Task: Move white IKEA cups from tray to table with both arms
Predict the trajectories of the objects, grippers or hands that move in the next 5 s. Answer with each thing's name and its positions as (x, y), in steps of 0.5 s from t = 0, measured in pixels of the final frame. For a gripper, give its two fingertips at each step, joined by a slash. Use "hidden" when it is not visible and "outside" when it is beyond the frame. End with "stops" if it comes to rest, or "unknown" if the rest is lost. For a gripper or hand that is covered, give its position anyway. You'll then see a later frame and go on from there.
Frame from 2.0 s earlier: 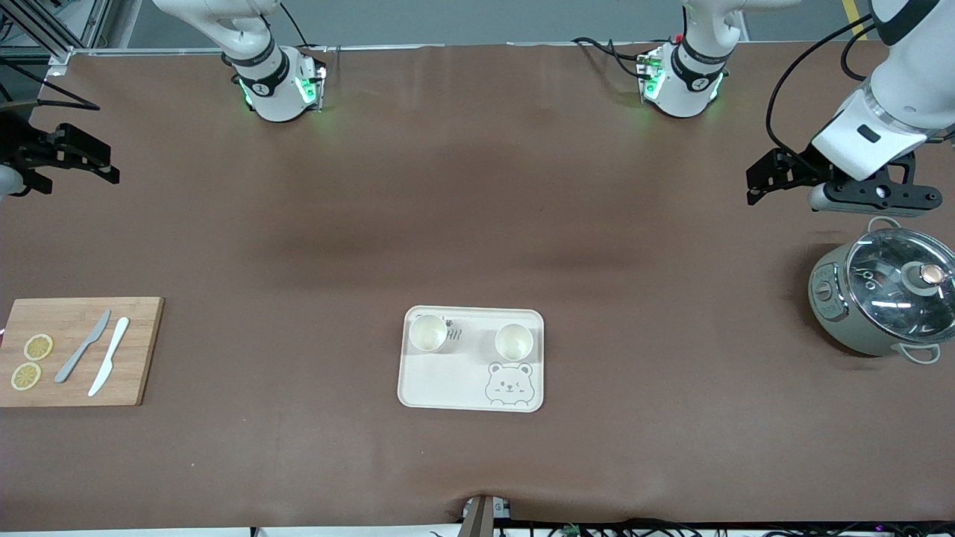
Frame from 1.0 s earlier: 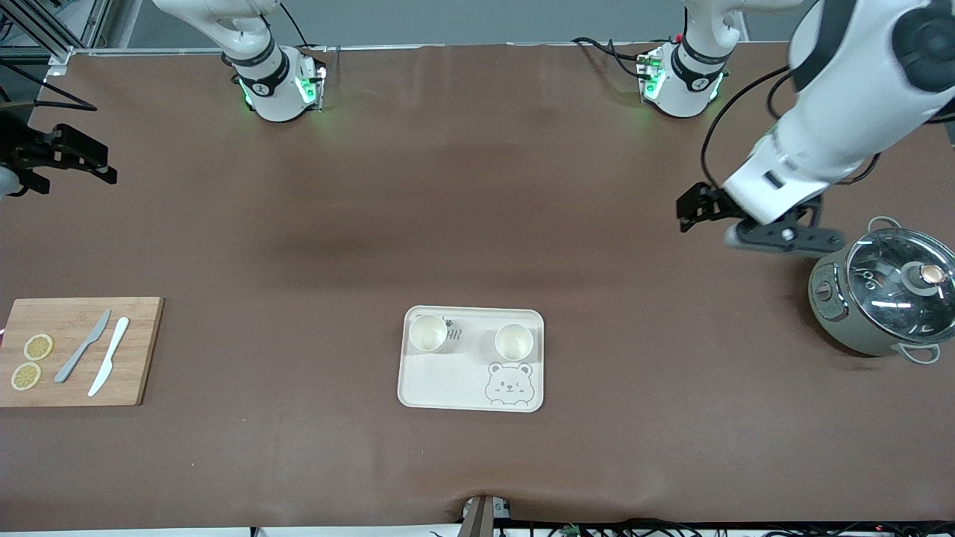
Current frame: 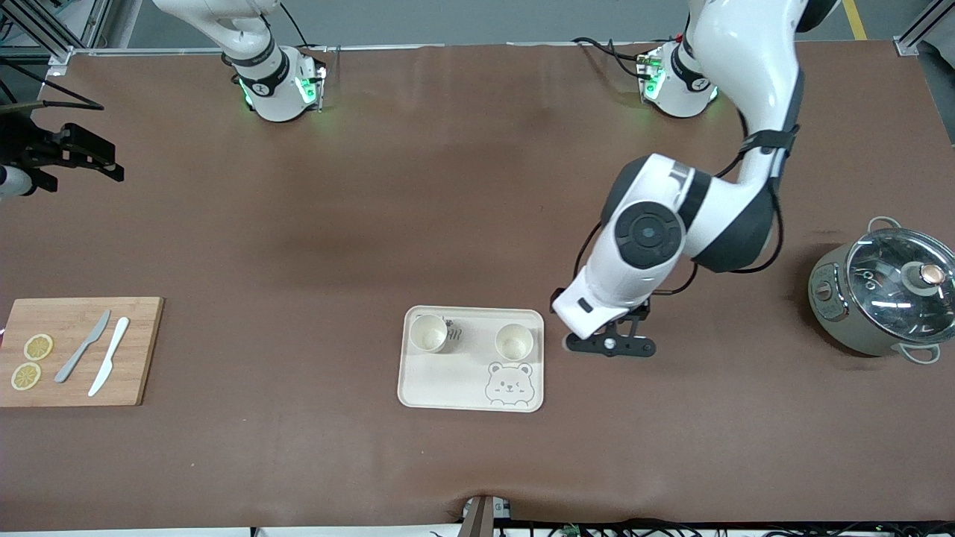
white cup: (513, 342) (513, 342) (513, 342) (513, 342) hidden hidden hidden hidden (513, 342) (521, 332) (552, 304)
robot's left gripper: (567, 312)/(617, 316) (538, 332)/(585, 336) (518, 339)/(563, 344) (516, 343)/(559, 348) (512, 345)/(553, 349) (505, 343)/(546, 345) (512, 345)/(541, 347) (529, 348)/(530, 348) (528, 349)/(529, 349) (533, 341)/(535, 341) (583, 311)/(585, 311)
robot's right gripper: (59, 186)/(121, 176) (62, 189)/(122, 179) (61, 190)/(122, 181) (65, 193)/(124, 183) (66, 193)/(125, 183) (70, 193)/(130, 183) (76, 195)/(135, 184) (78, 197)/(137, 186) (82, 201)/(140, 191) (94, 207)/(149, 198) (95, 219)/(149, 212)

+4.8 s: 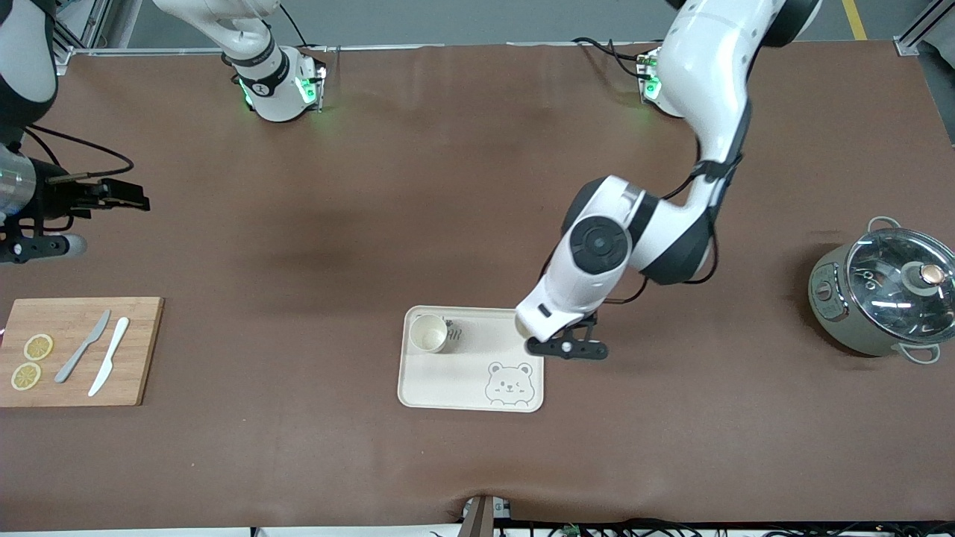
white cup: (533, 319) (575, 286) (617, 255) (636, 249) (648, 247) (651, 246) stops
robot's left gripper: (552, 324)/(553, 325) (612, 293)/(614, 294) (636, 258)/(638, 259) (662, 253)/(664, 253) (663, 252)/(664, 252) (667, 250)/(669, 251) (677, 249)/(678, 249) (676, 246)/(677, 247) (672, 250)/(673, 251) (664, 250)/(672, 253) (653, 246)/(685, 257)
robot's right gripper: (93, 212)/(147, 205) (92, 224)/(146, 217) (115, 230)/(163, 222) (158, 236)/(205, 228) (201, 249)/(248, 247) (244, 251)/(291, 254) (289, 268)/(333, 278) (323, 281)/(363, 299) (362, 289)/(397, 312) (381, 297)/(413, 322) (400, 303)/(426, 324)

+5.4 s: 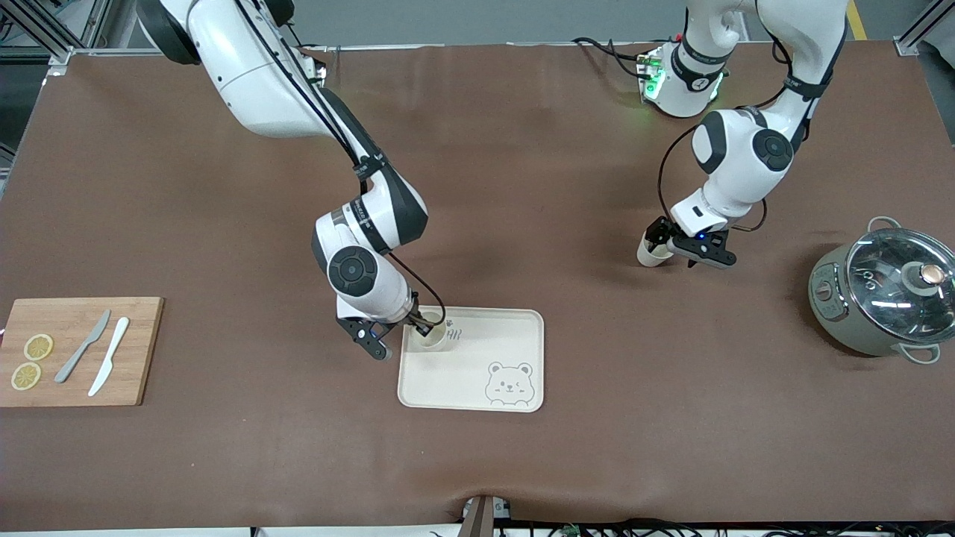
white cup: (428, 333) (406, 326) (384, 320) (348, 310) (302, 297) (257, 285) (228, 288) (218, 287) stops
robot's left gripper: (653, 248)/(690, 261) (652, 248)/(690, 262) (659, 250)/(698, 264) (678, 243)/(723, 256) (697, 243)/(747, 253) (758, 237)/(815, 244) (775, 229)/(836, 237) (782, 231)/(844, 240) stops
robot's right gripper: (413, 315)/(420, 322) (414, 322)/(415, 323) (387, 311)/(388, 312) (324, 299)/(325, 299) (285, 288)/(286, 288) (237, 285)/(238, 285) (209, 291)/(210, 291) (198, 290)/(199, 290) (197, 293)/(199, 293) (189, 292)/(210, 286) (151, 303)/(192, 290)

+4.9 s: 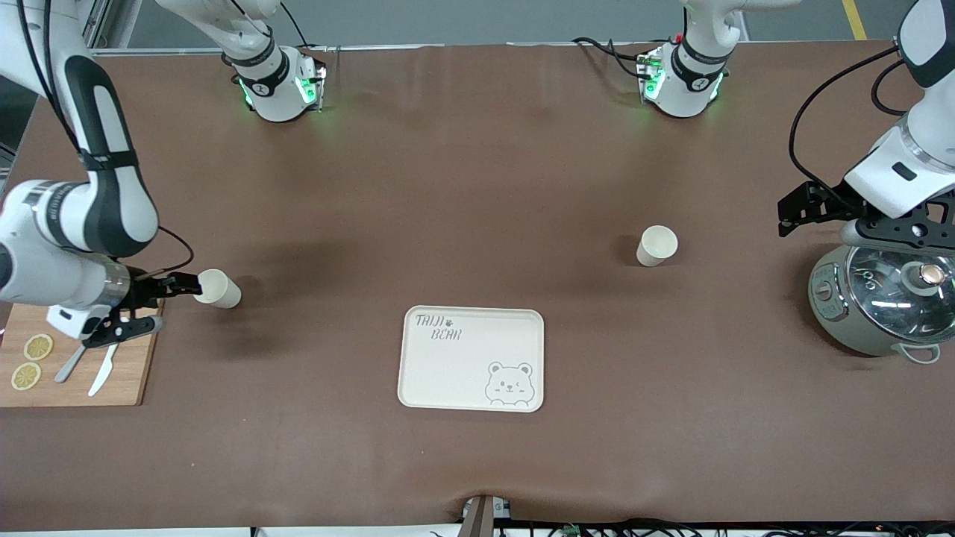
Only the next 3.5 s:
robot's right gripper: (158, 302)/(199, 290) (136, 312)/(181, 296) (105, 306)/(157, 287) (50, 311)/(114, 291) (24, 260)/(92, 239) (48, 212)/(112, 208) (48, 196)/(113, 190) (39, 194)/(106, 183)

